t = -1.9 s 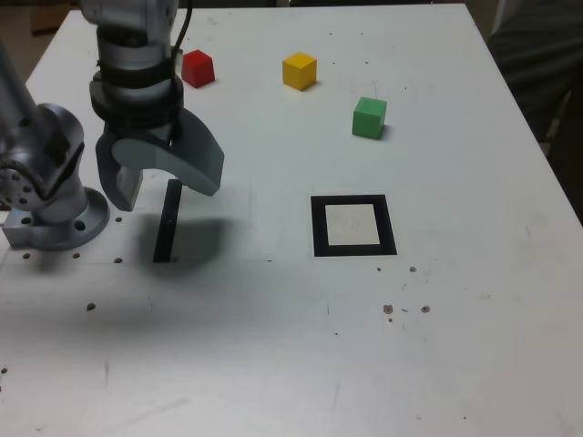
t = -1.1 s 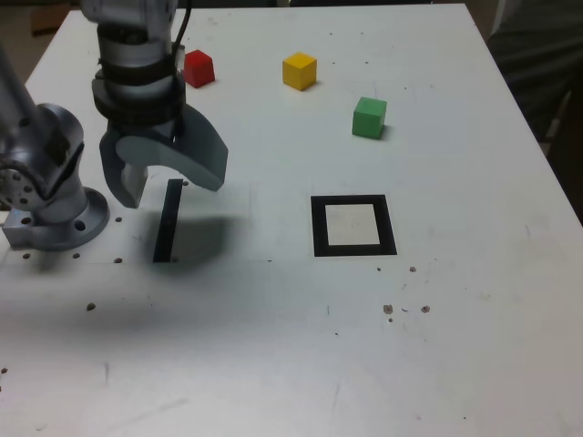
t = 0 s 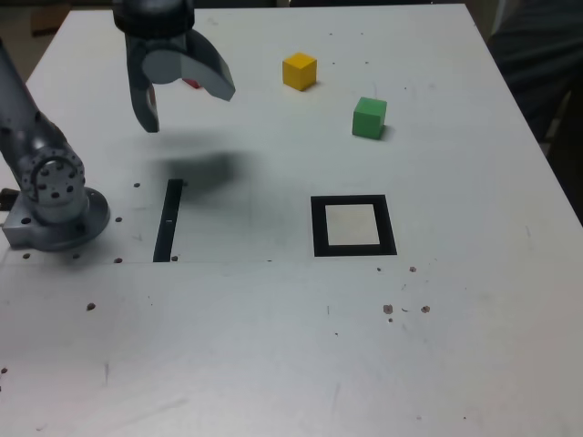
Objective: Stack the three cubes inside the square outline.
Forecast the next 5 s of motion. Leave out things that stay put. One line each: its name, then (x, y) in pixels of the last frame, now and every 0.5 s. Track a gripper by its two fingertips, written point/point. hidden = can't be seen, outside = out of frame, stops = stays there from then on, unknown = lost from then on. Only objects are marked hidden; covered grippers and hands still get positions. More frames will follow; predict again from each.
red cube: (197, 69) (197, 69) (197, 69) (197, 69) (197, 69) (197, 69) (200, 68) (207, 62) (224, 90) (255, 127) (299, 158)
gripper: (231, 120)/(158, 124) (222, 87)/(155, 96) (214, 61)/(156, 70) (219, 63)/(167, 69) (216, 75)/(178, 77) (202, 82)/(185, 83) (202, 82)/(186, 83) (211, 76)/(193, 76) (231, 104)/(209, 103) (264, 143)/(240, 141) (308, 174)/(283, 171)

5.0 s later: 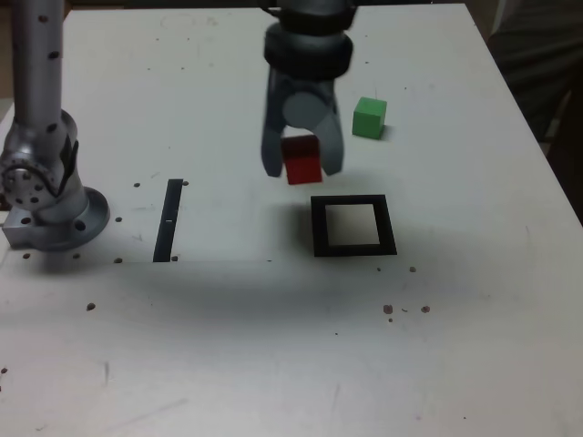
red cube: (302, 160) (319, 181) (336, 201) (348, 211) stops
gripper: (311, 176)/(285, 173) (333, 206)/(308, 201) (344, 218)/(319, 213) (385, 230)/(325, 218) (396, 231)/(322, 217) (384, 185)/(307, 176) (352, 136)/(277, 132) (330, 95)/(262, 98) (318, 63)/(259, 72) (318, 62)/(268, 73) (328, 74)/(285, 84)

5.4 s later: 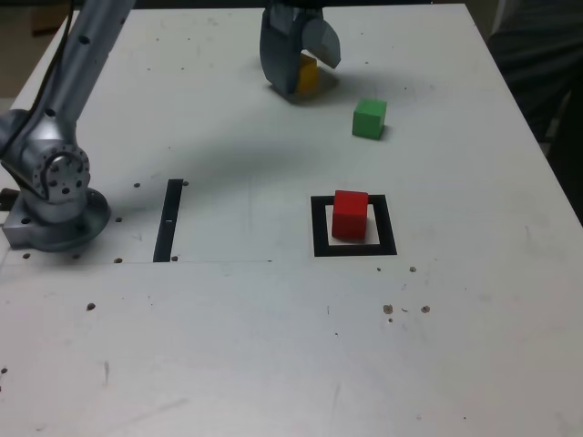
yellow cube: (300, 71) (302, 71) (302, 61) (304, 63) (307, 73) (313, 94) (317, 127) (328, 145) (339, 164) (351, 183) (352, 189)
gripper: (316, 87)/(286, 92) (303, 85)/(290, 88) (302, 80)/(288, 82) (311, 75)/(294, 77) (311, 90)/(291, 91) (322, 113)/(299, 113) (326, 148)/(303, 146) (337, 172)/(313, 169) (349, 188)/(325, 185) (359, 203)/(335, 199) (409, 213)/(329, 200)

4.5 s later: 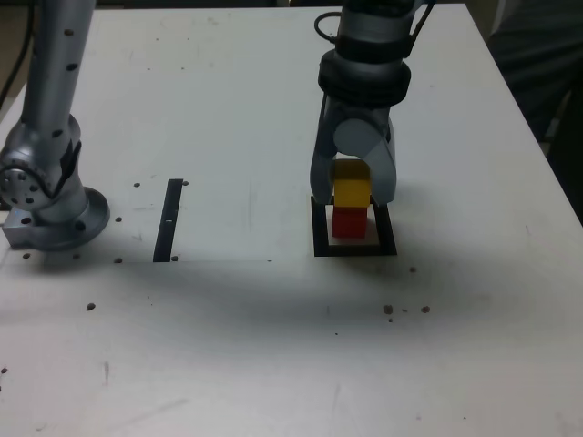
green cube: hidden hidden (370, 118) (370, 118) (370, 118) (370, 118) (368, 118) (365, 118) (363, 115) (357, 102) (343, 110)
gripper: (359, 203)/(335, 199) (409, 213)/(329, 200) (396, 201)/(317, 190) (378, 150)/(303, 139) (383, 118)/(314, 104) (401, 129)/(339, 113) (388, 138)/(347, 126) (369, 130)/(352, 125) (371, 129)/(353, 124) (370, 117)/(350, 112) (354, 123)/(331, 118)

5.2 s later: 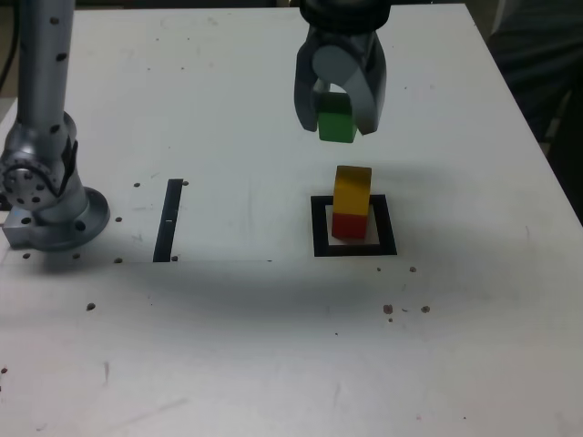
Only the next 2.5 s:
green cube: (338, 117) (338, 143) (346, 153) (353, 165) stops
gripper: (349, 132)/(326, 127) (350, 159)/(326, 153) (357, 170)/(333, 164) (415, 181)/(333, 164) (411, 174)/(327, 158) (353, 153)/(268, 138)

